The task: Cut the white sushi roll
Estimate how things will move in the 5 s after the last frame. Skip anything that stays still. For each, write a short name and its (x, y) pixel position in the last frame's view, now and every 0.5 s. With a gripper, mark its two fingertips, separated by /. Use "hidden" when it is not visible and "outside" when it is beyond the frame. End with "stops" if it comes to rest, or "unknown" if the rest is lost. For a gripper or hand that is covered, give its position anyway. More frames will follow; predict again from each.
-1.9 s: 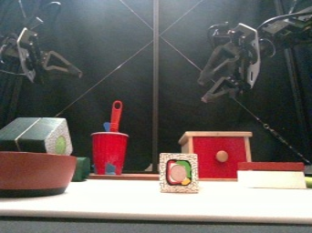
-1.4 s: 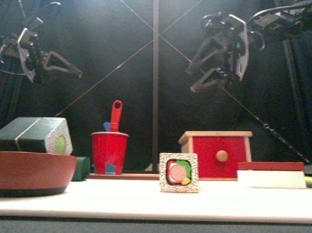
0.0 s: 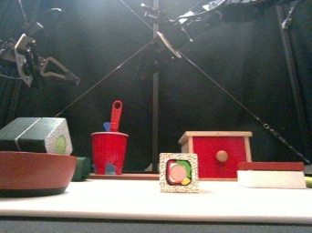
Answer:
red plastic knife: (113, 136) (113, 136) (113, 136) (113, 136) (113, 135) (130, 108) (147, 82) (157, 84) (162, 83) (164, 77) (166, 75)
left gripper: (79, 82)/(77, 84) (76, 87)/(74, 89) (72, 95)/(70, 97) (71, 96)/(69, 98) (71, 97)/(69, 99) (73, 95)/(71, 97) (75, 92)/(73, 94) (92, 85)/(90, 87) (115, 57)/(117, 74) (143, 70)/(140, 88) (153, 87)/(149, 96)
right gripper: (137, 74)/(142, 78) (130, 100)/(135, 104) (116, 109)/(122, 116) (117, 120)/(119, 121) (117, 120)/(118, 120) (137, 93)/(139, 93) (157, 66)/(159, 66) (172, 68)/(174, 69) (181, 68)/(183, 70) (184, 64)/(186, 66) (186, 62)/(188, 64)

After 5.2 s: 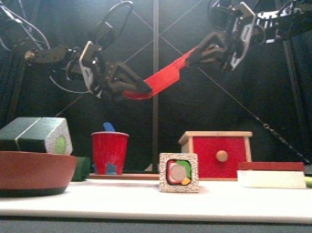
red plastic knife: (167, 76) (172, 85) (172, 101) (174, 117) (183, 126) (185, 136) (182, 145) (171, 166) (167, 168) (171, 132) (179, 126)
red-topped nigiri block: (272, 175) (272, 175) (272, 175) (272, 175) (272, 175) (272, 175) (272, 175) (274, 175) (281, 176) stops
left gripper: (152, 91)/(149, 95) (149, 98)/(147, 101) (144, 112)/(142, 113) (142, 124)/(140, 125) (151, 135)/(148, 135) (150, 145)/(148, 145) (145, 157)/(143, 157) (131, 179)/(129, 178) (126, 179)/(124, 178) (134, 142)/(132, 141) (141, 138)/(139, 138)
right gripper: (187, 62)/(189, 64) (195, 77)/(197, 79) (204, 103)/(204, 104) (215, 126)/(213, 125) (230, 137)/(228, 135) (233, 148)/(230, 146) (228, 156)/(226, 153) (222, 180)/(219, 178) (217, 185)/(214, 183) (219, 145)/(217, 143) (234, 137)/(230, 135)

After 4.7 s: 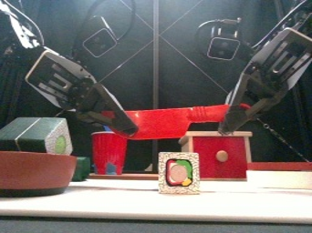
red plastic knife: (173, 121) (184, 130) (186, 131) (186, 137) (183, 145) (178, 155) (172, 164) (167, 164) (164, 131) (173, 134) (179, 136)
white sushi roll: (179, 173) (179, 173) (179, 173) (179, 173) (177, 173) (172, 173) (167, 172) stops
left gripper: (136, 131)/(134, 131) (145, 144)/(143, 143) (146, 146)/(144, 145) (144, 152)/(142, 151) (141, 159)/(139, 158) (136, 168)/(134, 167) (131, 177)/(130, 175) (125, 176)/(124, 174) (123, 140)/(123, 139) (128, 146)/(128, 145) (132, 148)/(132, 146)
right gripper: (223, 133)/(220, 131) (241, 141)/(237, 138) (244, 141)/(240, 139) (245, 149)/(241, 147) (242, 159)/(238, 157) (236, 172)/(232, 169) (231, 184)/(227, 181) (225, 185)/(221, 182) (218, 151)/(214, 149) (235, 155)/(230, 152) (245, 158)/(239, 156)

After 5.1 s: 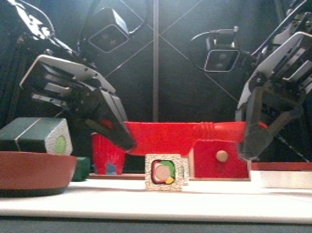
red plastic knife: (180, 136) (179, 154) (176, 136) (175, 108) (180, 93) (191, 85) (205, 63) (278, 112) (294, 169) (293, 193) (293, 198)
left gripper: (133, 148)/(133, 146) (132, 169)/(132, 167) (127, 147)/(128, 146) (130, 117)/(131, 116) (139, 92)/(139, 89) (137, 79)/(134, 87) (129, 76)/(142, 86) (128, 75)/(143, 85) (129, 78)/(143, 88) (130, 73)/(143, 85) (131, 60)/(141, 76)
right gripper: (246, 159)/(241, 157) (249, 176)/(243, 173) (242, 159)/(236, 156) (235, 131)/(230, 129) (240, 119)/(235, 118) (256, 103)/(251, 102) (272, 54)/(269, 56) (310, 84)/(310, 90) (310, 148)/(310, 153) (302, 156)/(300, 155) (274, 117)/(265, 102)

